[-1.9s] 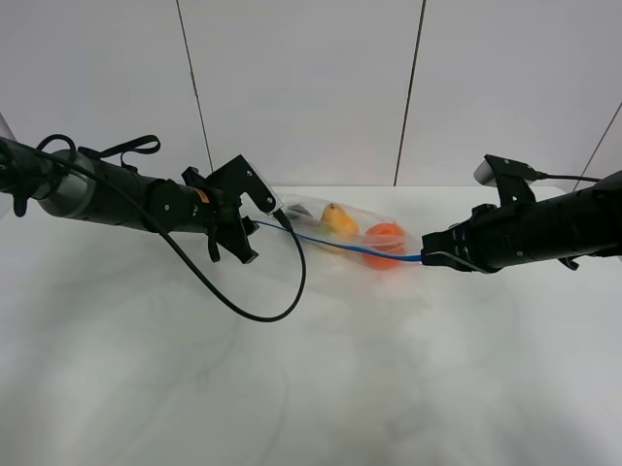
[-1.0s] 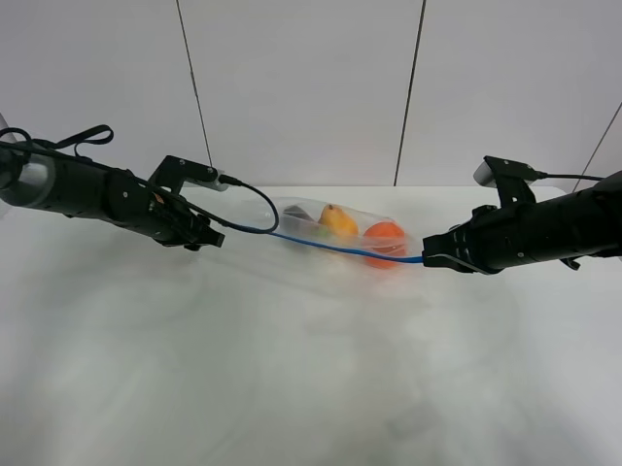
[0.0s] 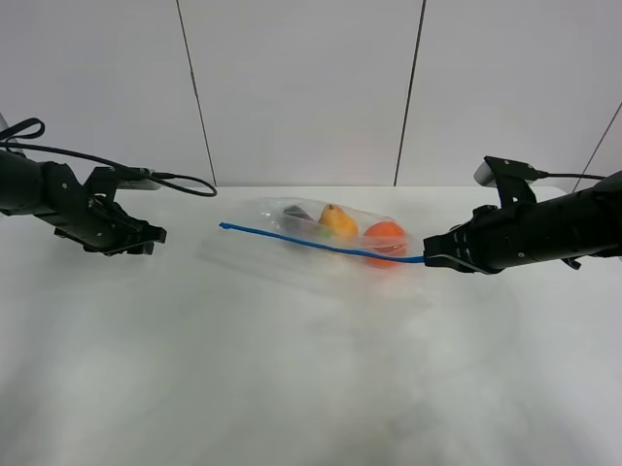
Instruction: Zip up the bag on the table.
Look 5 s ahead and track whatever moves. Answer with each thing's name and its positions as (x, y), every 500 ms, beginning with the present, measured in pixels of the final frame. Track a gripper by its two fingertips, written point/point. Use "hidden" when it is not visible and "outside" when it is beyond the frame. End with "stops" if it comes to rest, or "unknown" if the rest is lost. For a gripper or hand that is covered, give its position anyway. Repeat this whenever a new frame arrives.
left gripper: (165, 235)/(152, 250) (163, 225)/(150, 245) (160, 215)/(148, 239) (146, 193)/(134, 218) (131, 185)/(121, 211) (99, 192)/(93, 214) (48, 209)/(52, 228) outside outside outside outside

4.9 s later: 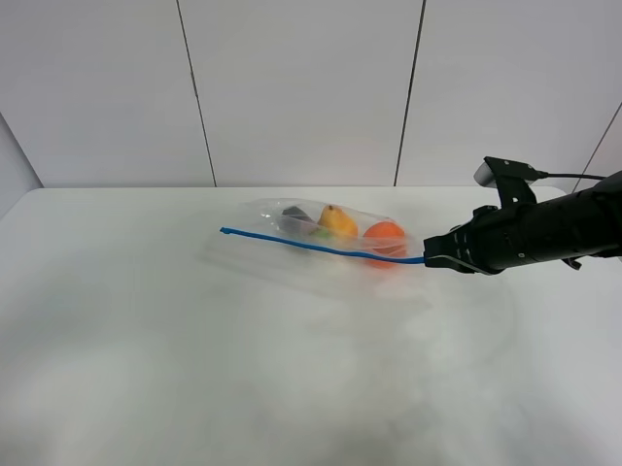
clear zip bag with blue seal: (325, 236) (325, 236) (325, 236) (325, 236) (325, 237) (325, 238) (325, 240) (325, 243) (323, 253) (321, 280) (321, 280)
right gripper: (425, 260)/(425, 255) (425, 260)/(425, 255) (425, 260)/(425, 255) (425, 260)/(425, 255) (418, 255)/(427, 241) (417, 251)/(429, 237) (437, 251)/(449, 236) (459, 251)/(469, 236) (463, 253)/(473, 238) (468, 255)/(476, 241) (478, 237)/(487, 224)

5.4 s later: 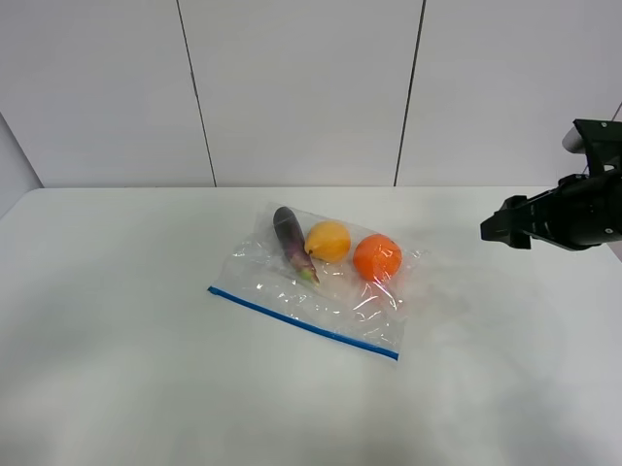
right gripper: (481, 232)/(495, 218) (500, 217)/(516, 205) (526, 227)/(542, 216) (544, 235)/(561, 223) outside outside outside outside outside outside outside

